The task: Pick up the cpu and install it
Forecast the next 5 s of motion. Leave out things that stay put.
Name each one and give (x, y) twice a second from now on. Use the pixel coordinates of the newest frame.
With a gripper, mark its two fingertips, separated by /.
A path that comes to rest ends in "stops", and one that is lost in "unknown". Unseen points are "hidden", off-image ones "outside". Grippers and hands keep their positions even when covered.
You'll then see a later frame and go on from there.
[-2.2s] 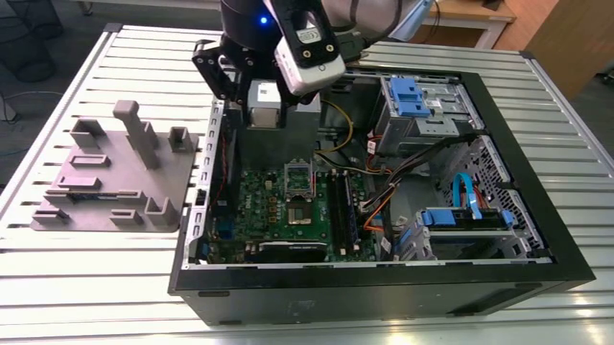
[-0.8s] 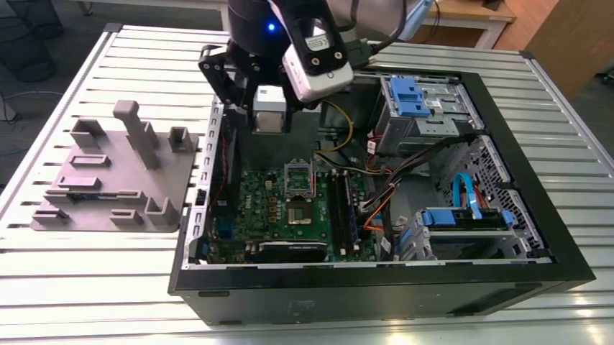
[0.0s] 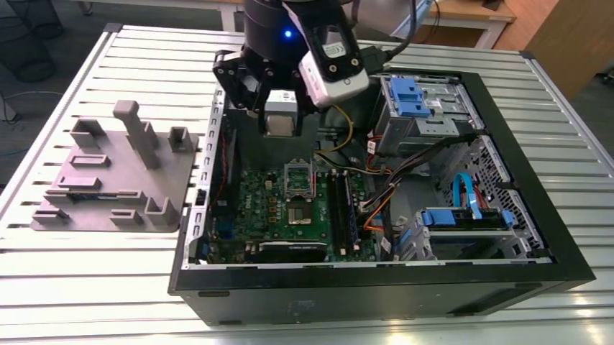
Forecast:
silver square CPU: (279, 126) (285, 128) (293, 130) (301, 131) (306, 131) (306, 131) (307, 131) (307, 131) (307, 134) (306, 139) (306, 144)
gripper: (296, 134)/(266, 133) (301, 137)/(271, 136) (309, 138)/(279, 137) (318, 139)/(289, 138) (322, 139)/(293, 138) (322, 139)/(293, 138) (322, 139)/(293, 138) (322, 139)/(293, 138) (322, 140)/(293, 139) (322, 147)/(293, 146) (322, 151)/(293, 150)

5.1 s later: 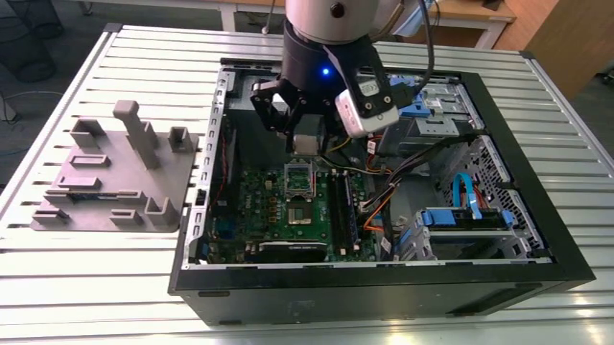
silver square CPU: (306, 145) (307, 148) (307, 152) (306, 157) (306, 161) (305, 165) (305, 168) (304, 172) (303, 176) (303, 179) (303, 182)
gripper: (322, 152)/(293, 151) (322, 156)/(294, 155) (323, 159)/(295, 158) (322, 164)/(295, 163) (322, 167)/(295, 167) (321, 171)/(295, 171) (321, 175)/(295, 174) (320, 178)/(295, 178) (319, 182)/(294, 181) (319, 185)/(294, 185) (318, 188)/(294, 187)

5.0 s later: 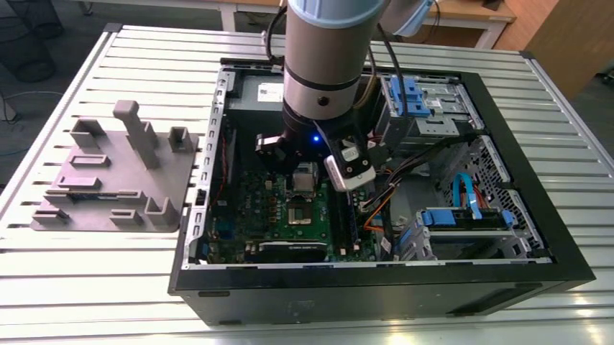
silver square CPU: (303, 182) (303, 182) (303, 183) (303, 184) (303, 188) (303, 192) (302, 195) stops
gripper: (318, 188)/(294, 187) (318, 188)/(294, 188) (318, 188)/(294, 188) (318, 189)/(294, 189) (318, 193)/(294, 193) (318, 198)/(294, 197) (318, 200)/(294, 200) stops

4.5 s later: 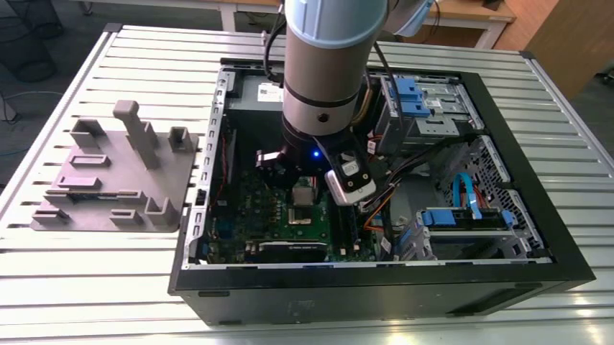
silver square CPU: (302, 196) (302, 198) (302, 200) (302, 203) (301, 205) (301, 207) stops
gripper: (318, 201)/(294, 202) (318, 203)/(294, 203) (318, 205)/(294, 205) (318, 208)/(294, 208) (317, 210)/(294, 211) (317, 212)/(294, 213) stops

